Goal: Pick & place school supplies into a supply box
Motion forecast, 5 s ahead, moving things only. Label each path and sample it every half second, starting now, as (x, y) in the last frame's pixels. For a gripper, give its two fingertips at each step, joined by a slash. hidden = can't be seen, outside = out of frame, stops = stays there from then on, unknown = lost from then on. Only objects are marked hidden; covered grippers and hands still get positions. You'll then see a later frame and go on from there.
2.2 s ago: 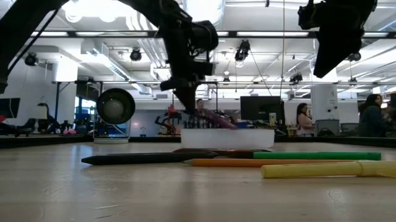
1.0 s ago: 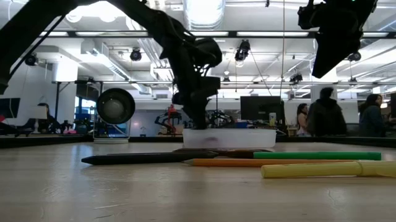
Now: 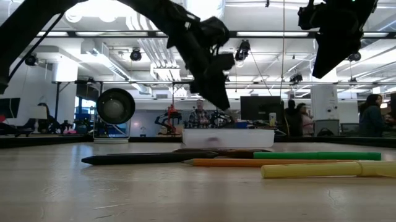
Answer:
robot's left gripper: (224, 110)/(227, 108) (235, 123)/(239, 122) (232, 143)/(235, 143) (247, 131)/(251, 128) (233, 107)/(236, 104) (223, 118)/(222, 115) (225, 133)/(225, 132) (222, 146)/(221, 146) (233, 133)/(234, 132) (217, 149)/(217, 148) (224, 142)/(226, 139)
robot's right gripper: (314, 77)/(317, 78) (315, 77)/(318, 79) (315, 77)/(318, 79) (316, 78)/(320, 79) (317, 78)/(320, 79) (322, 80)/(324, 81) (336, 90)/(335, 90) (342, 93)/(340, 93) stops

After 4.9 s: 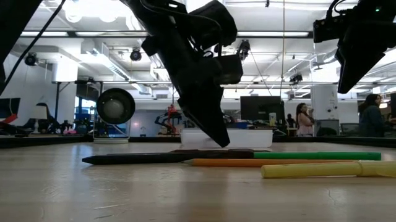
dark red pen: (224, 150) (224, 150) (224, 150) (224, 151) (223, 150) (223, 149) (216, 135) (209, 121) hidden hidden hidden
dark blue pen: (179, 155) (170, 154) (160, 154) stops
robot's left gripper: (225, 142)/(226, 140) (221, 144)/(222, 141) (224, 138)/(226, 135) (212, 151)/(214, 149) (209, 157)/(209, 157) (211, 153)/(211, 154) (230, 107)/(230, 107) (216, 125)/(216, 125) (224, 134)/(227, 132) (228, 113)/(234, 109) (205, 134)/(210, 133)
robot's right gripper: (342, 93)/(340, 93) (342, 94)/(341, 94) (344, 96)/(342, 96) (345, 98)/(343, 97) (346, 99)/(344, 98) (346, 99)/(344, 98) (329, 78)/(331, 79) (323, 72)/(326, 73) stops

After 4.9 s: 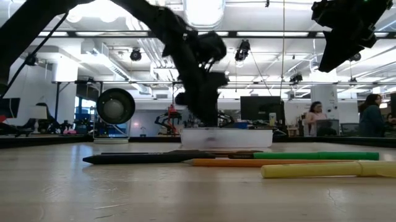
dark blue pen: (160, 154) (160, 154) (160, 154) (160, 154) (160, 154) (160, 154) (160, 154) (160, 154) (159, 154) (160, 141) (183, 116)
robot's left gripper: (210, 126)/(215, 124) (213, 133)/(219, 132) (228, 114)/(233, 112) (210, 128)/(215, 127) (204, 119)/(207, 117) (165, 111)/(161, 107) (129, 125)/(124, 122) (147, 147)/(144, 146) (150, 156)/(148, 156) (147, 160)/(147, 160) (183, 103)/(183, 103)
robot's right gripper: (320, 71)/(324, 72) (319, 71)/(324, 71) (319, 71)/(324, 71) (321, 73)/(325, 73) (322, 74)/(326, 74) (326, 76)/(329, 76) stops

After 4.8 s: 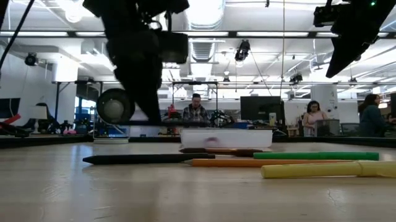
dark blue pen: (163, 123) (212, 105) (225, 114) (228, 124) hidden hidden hidden hidden hidden hidden hidden
robot's left gripper: (157, 122)/(157, 122) (215, 99)/(215, 99) (242, 121)/(242, 121) (226, 126)/(226, 126) (226, 136)/(228, 135) (230, 132)/(232, 131) (231, 126)/(237, 123) (226, 135)/(231, 133) (215, 99)/(217, 97) (206, 116)/(204, 114) (218, 135)/(216, 135)

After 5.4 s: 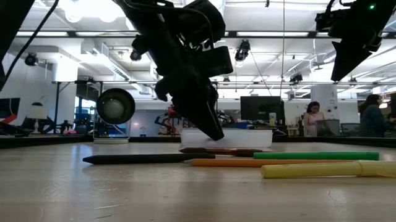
brown and copper pen: (221, 152) (221, 152) (220, 152) (226, 140) (227, 137) (227, 136) (228, 136) (236, 139) stops
robot's left gripper: (221, 134)/(218, 134) (224, 148)/(220, 150) (208, 159)/(207, 160) (214, 146)/(214, 146) (242, 101)/(242, 100) (227, 122)/(228, 122) (227, 134)/(228, 133) (226, 101)/(229, 99) (184, 69)/(185, 65) (128, 67)/(128, 62) (121, 71)/(120, 66)
robot's right gripper: (333, 81)/(336, 80) (333, 81)/(336, 80) (333, 81)/(336, 80) (333, 81)/(336, 80) (333, 81)/(336, 80) (332, 81)/(336, 80) (332, 81)/(335, 80) (332, 81)/(335, 80) (325, 73)/(322, 80) (315, 95)/(312, 100) (319, 129)/(312, 127)

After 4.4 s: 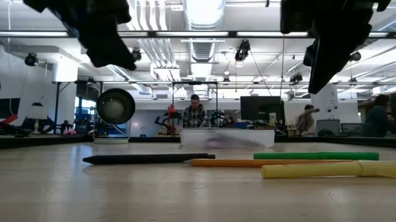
green marker: (316, 156) (316, 156) (316, 156) (316, 156) (311, 154) (299, 148) (272, 125) (235, 103) (223, 113) hidden hidden
robot's left gripper: (135, 66)/(134, 61) (122, 69)/(121, 64) (119, 75)/(117, 71) (120, 79)/(119, 75) (121, 79)/(120, 75) (121, 79)/(120, 75) (121, 80)/(120, 76) (121, 80)/(120, 76) (122, 80)/(122, 76) (122, 80)/(123, 76) (121, 84)/(121, 80)
robot's right gripper: (315, 88)/(312, 94) (315, 123)/(310, 122) (326, 145)/(310, 142) (320, 166)/(308, 161) (314, 169)/(311, 166) (305, 164)/(305, 163) (267, 131)/(267, 131) (231, 102)/(231, 102) (223, 126)/(222, 126) (215, 131)/(213, 129) (215, 101)/(213, 99)

